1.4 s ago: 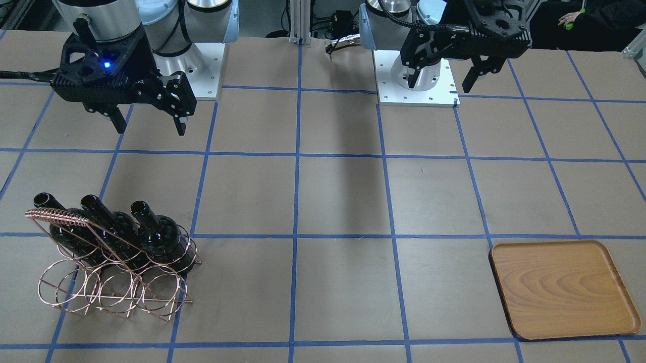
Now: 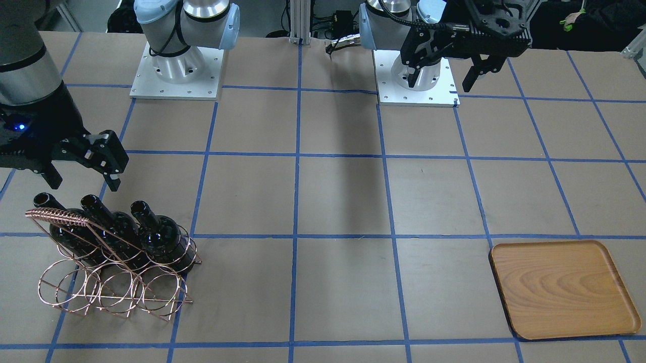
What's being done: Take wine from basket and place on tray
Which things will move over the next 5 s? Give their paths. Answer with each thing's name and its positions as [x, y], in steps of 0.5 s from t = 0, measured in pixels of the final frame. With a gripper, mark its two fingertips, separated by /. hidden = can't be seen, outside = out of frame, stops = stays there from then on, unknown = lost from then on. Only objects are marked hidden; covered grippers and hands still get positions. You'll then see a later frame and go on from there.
robot's right gripper: [118, 186]/[63, 183] [113, 203]/[64, 202] [118, 208]/[73, 206] [122, 205]/[80, 204] [121, 209]/[85, 209] [118, 206]/[84, 205] [119, 208]/[86, 207] [112, 208]/[89, 207] [102, 208]/[99, 208] [98, 211]/[98, 211] [114, 213]/[78, 212]

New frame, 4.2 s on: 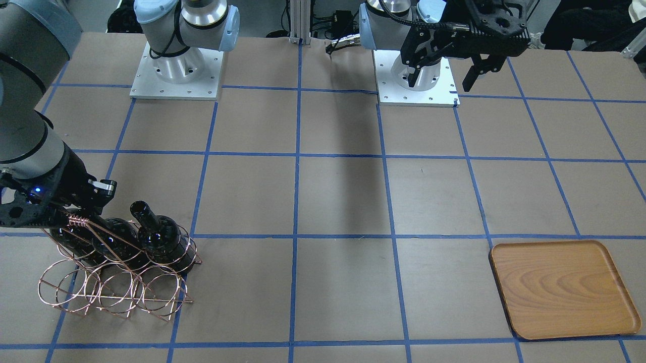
robot's right gripper: [99, 209]/[99, 209] [105, 211]/[89, 211] [115, 216]/[77, 215] [112, 219]/[83, 218] [110, 220]/[90, 220] [108, 221]/[91, 221] [99, 220]/[81, 220] [93, 213]/[75, 213] [89, 199]/[71, 199] [84, 188]/[73, 188] [84, 186]/[84, 186]

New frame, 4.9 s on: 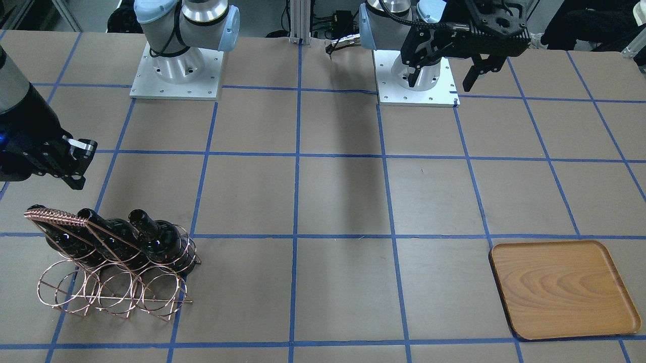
dark wine bottle: [117, 240] [117, 240] [117, 240] [117, 240] [117, 240] [117, 240] [117, 240] [117, 240] [113, 234] [108, 224] [104, 192]
robot's right gripper: [83, 185]/[82, 185] [101, 200]/[76, 203] [111, 214]/[70, 220] [113, 221]/[79, 226] [112, 223]/[82, 226] [111, 224]/[83, 226] [110, 223]/[86, 224] [107, 223]/[90, 224] [97, 221]/[78, 221] [89, 200]/[69, 200] [85, 156]/[65, 156]

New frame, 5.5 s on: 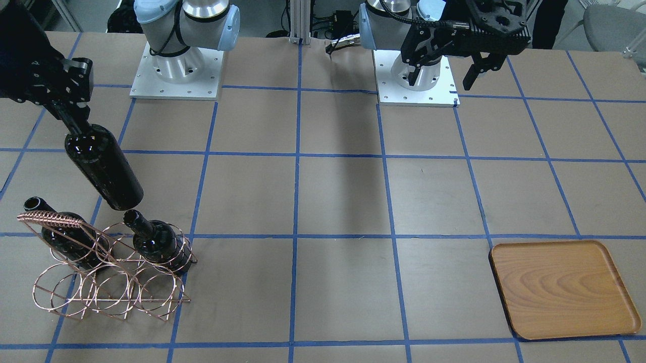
dark wine bottle: [101, 161] [153, 160] [213, 165] [290, 185] [315, 192] [334, 197] stops
robot's left gripper: [460, 90]/[410, 86] [461, 89]/[411, 85] [463, 88]/[413, 84] [463, 86]/[414, 82] [464, 85]/[414, 81] [463, 86]/[413, 82] [463, 86]/[413, 82] [462, 86]/[413, 82] [458, 92]/[409, 88] [422, 110]/[375, 106] [383, 141]/[336, 138]
robot's right gripper: [86, 117]/[65, 117] [133, 105]/[112, 105] [222, 123]/[203, 123] [300, 146]/[283, 145] [329, 156]/[314, 155] [342, 163]/[327, 161] [342, 164]/[326, 162] [344, 160]/[309, 156] [274, 158]/[231, 158] [195, 169]/[140, 169] [165, 166]/[107, 162]

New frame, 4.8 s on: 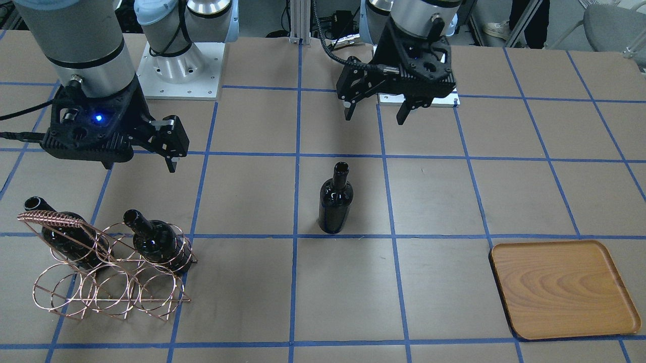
dark wine bottle: [335, 198] [335, 198] [335, 198] [335, 198] [334, 198] [333, 199] [348, 202] [372, 206] [480, 221] [534, 240] [550, 262]
robot's left gripper: [394, 124]/[347, 120] [377, 159]/[331, 158] [364, 179]/[320, 180] [362, 185]/[319, 186] [360, 183]/[320, 184] [351, 183]/[327, 184] [341, 181]/[326, 182] [384, 185]/[368, 186] [502, 200]/[485, 202] [596, 218]/[579, 218] [592, 245]/[576, 245]
robot's right gripper: [173, 168]/[115, 165] [165, 165]/[107, 161] [180, 162]/[125, 162] [183, 161]/[128, 162] [176, 162]/[121, 162] [169, 163]/[114, 162] [163, 158]/[107, 156] [162, 152]/[106, 150] stops

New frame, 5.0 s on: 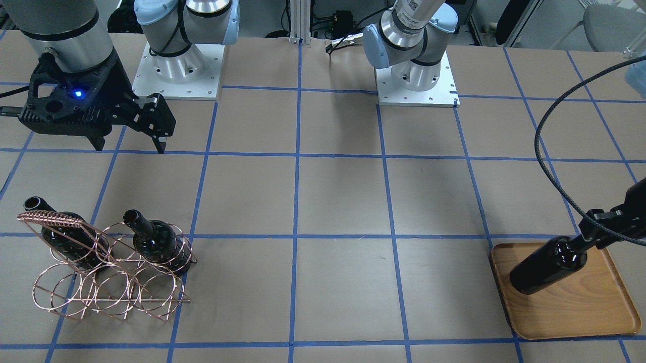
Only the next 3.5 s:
robot's left gripper: [591, 246]/[576, 246] [588, 251]/[573, 251] [586, 251]/[570, 251] [608, 245]/[571, 245] [589, 185]/[542, 187] [509, 129]/[460, 133] [492, 116]/[443, 120] [480, 113]/[430, 116]
robot's right gripper: [161, 150]/[105, 147] [162, 153]/[106, 151] [166, 156]/[111, 154] [167, 155]/[112, 153] [159, 156]/[104, 152] [155, 153]/[100, 149] [166, 141]/[112, 139] [174, 131]/[120, 130]

